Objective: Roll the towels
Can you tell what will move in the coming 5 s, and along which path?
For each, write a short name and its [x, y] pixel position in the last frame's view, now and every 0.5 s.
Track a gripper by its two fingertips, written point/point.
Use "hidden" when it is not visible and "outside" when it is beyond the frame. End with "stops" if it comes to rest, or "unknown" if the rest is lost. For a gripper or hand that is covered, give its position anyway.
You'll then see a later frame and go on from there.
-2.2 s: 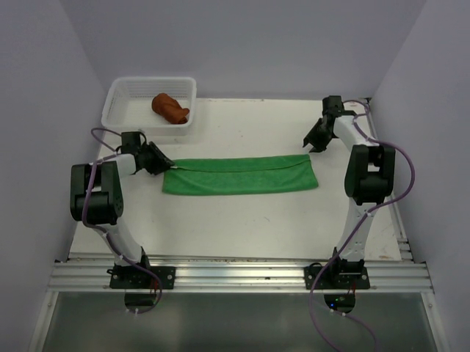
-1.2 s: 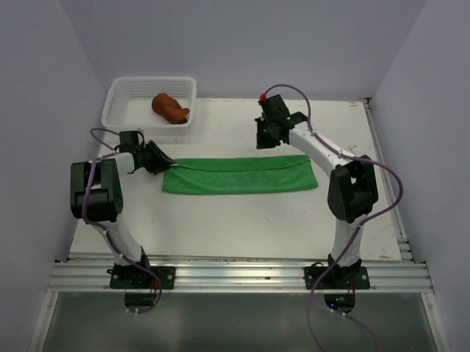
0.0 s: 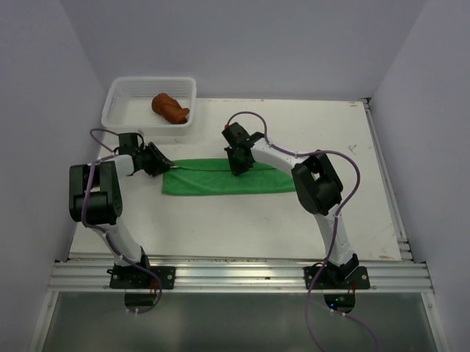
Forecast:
green towel: [240, 175] [239, 176] [236, 177] [233, 177] [233, 177] [233, 177] [233, 177] [233, 177] [250, 179] [253, 180] [246, 179]
robot's left gripper: [168, 169]/[173, 164] [168, 170]/[172, 165] [164, 172]/[174, 162] [158, 169]/[173, 158] [158, 163]/[178, 156] [159, 167]/[181, 163] [159, 168]/[181, 163] [153, 168]/[176, 163] [153, 168]/[176, 163] [157, 168]/[179, 164] [158, 167]/[180, 163]
robot's right gripper: [236, 173]/[236, 173] [234, 164]/[236, 164] [238, 157]/[241, 157] [252, 148]/[258, 147] [302, 163]/[311, 167] [302, 171]/[312, 175] [302, 176]/[311, 180] [303, 178]/[306, 179] [322, 184]/[322, 184] [339, 165]/[339, 165] [273, 152]/[273, 152]

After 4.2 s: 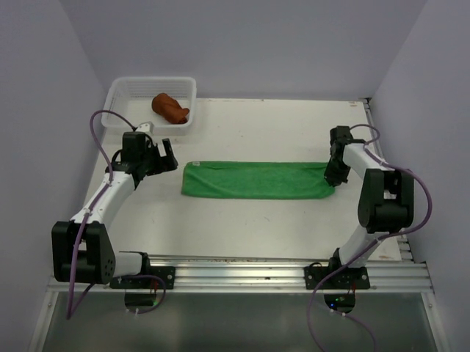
green towel: [258, 180] [251, 179] [244, 178] [235, 179] [233, 180] stops
robot's left gripper: [154, 168]/[177, 163] [157, 168]/[180, 164] [158, 167]/[180, 163] [159, 167]/[181, 163] [160, 167]/[182, 163] [160, 167]/[182, 163] [161, 167]/[183, 163] [158, 165]/[180, 160] [178, 155]/[200, 155] [229, 138]/[251, 143] [246, 142]/[268, 147]
robot's right gripper: [333, 186]/[333, 186] [326, 155]/[326, 155] [252, 154]/[252, 154] [224, 158]/[224, 158] [211, 163]/[211, 163] [202, 167]/[202, 167] [193, 177]/[200, 177] [208, 177]/[215, 177] [268, 182]/[274, 184] [264, 188]/[270, 192] [264, 195]/[266, 196]

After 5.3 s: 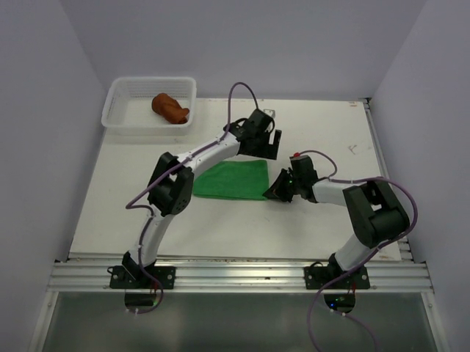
green towel: [229, 180] [229, 180] [229, 180] [231, 181] [233, 184] [235, 188] [236, 191] stops
robot's left gripper: [255, 154]/[276, 158] [262, 165]/[277, 166] [263, 167]/[273, 168] [261, 167]/[268, 168] [262, 167]/[265, 168] [266, 167]/[267, 167] [265, 164]/[265, 164] [260, 166]/[260, 166] [256, 169]/[257, 169] stops
robot's right gripper: [264, 196]/[265, 196] [264, 195]/[265, 195] [264, 195]/[265, 195] [265, 194]/[265, 194] [271, 195]/[271, 195] [277, 192]/[277, 192] [279, 192]/[279, 192] [272, 192]/[273, 192] [268, 197]/[269, 197] [265, 199]/[265, 199] [258, 199]/[261, 198]

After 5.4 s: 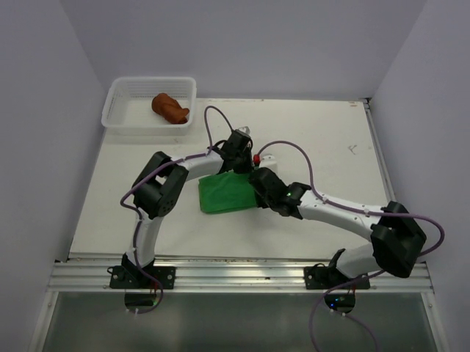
robot's left gripper: [253, 170]/[254, 170] [253, 170]/[254, 170] [253, 170]/[253, 170] [252, 170]/[253, 170] [250, 169]/[251, 169] [239, 166]/[247, 165] [238, 158]/[247, 156] stops
robot's right gripper: [259, 196]/[265, 195] [266, 193]/[275, 195] [259, 195]/[268, 198] [262, 199]/[265, 200] [262, 198]/[262, 198] [264, 199]/[264, 199] [266, 200]/[266, 200] [266, 198]/[266, 198] [264, 200]/[265, 200] [260, 200]/[260, 200] [257, 200]/[257, 200]

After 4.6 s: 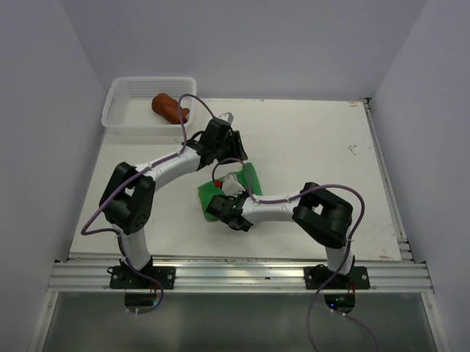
robot's left gripper: [236, 159]/[247, 158] [238, 160]/[249, 158] [245, 165]/[254, 164] [243, 169]/[256, 169] [242, 175]/[256, 176] [245, 174]/[251, 175] [244, 176]/[247, 176] [245, 178]/[248, 178] [242, 177]/[244, 177] stops
robot's right gripper: [259, 199]/[259, 199] [257, 200]/[257, 200] [256, 200]/[256, 200] [256, 200]/[256, 200] [256, 200]/[256, 200] [256, 201]/[256, 201] [256, 201]/[256, 201] [257, 207]/[259, 204] [255, 216]/[261, 210] [257, 194]/[264, 192] [251, 192]/[260, 193]

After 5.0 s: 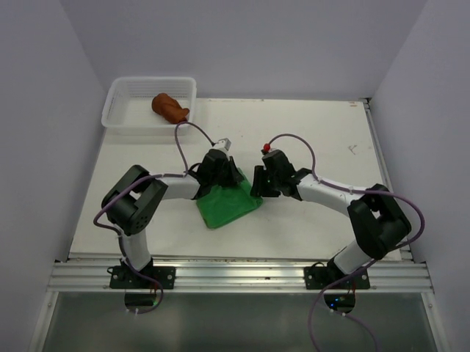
green towel: [228, 200] [225, 202] [224, 204] [222, 205] [222, 206] [222, 207] stops
robot's left gripper: [241, 178]/[243, 178] [237, 179]/[239, 178] [234, 179]/[236, 179] [225, 179]/[230, 178] [214, 171]/[221, 168] [216, 169]/[224, 167] [219, 168]/[226, 165] [225, 168]/[232, 165] [234, 181]/[239, 179] [235, 191]/[240, 189] [236, 193]/[240, 191]
robot's right gripper: [251, 193]/[260, 193] [247, 196]/[256, 197] [249, 198]/[254, 198] [244, 200]/[248, 199] [247, 203]/[250, 202] [247, 204]/[250, 202] [245, 207]/[248, 205] stops

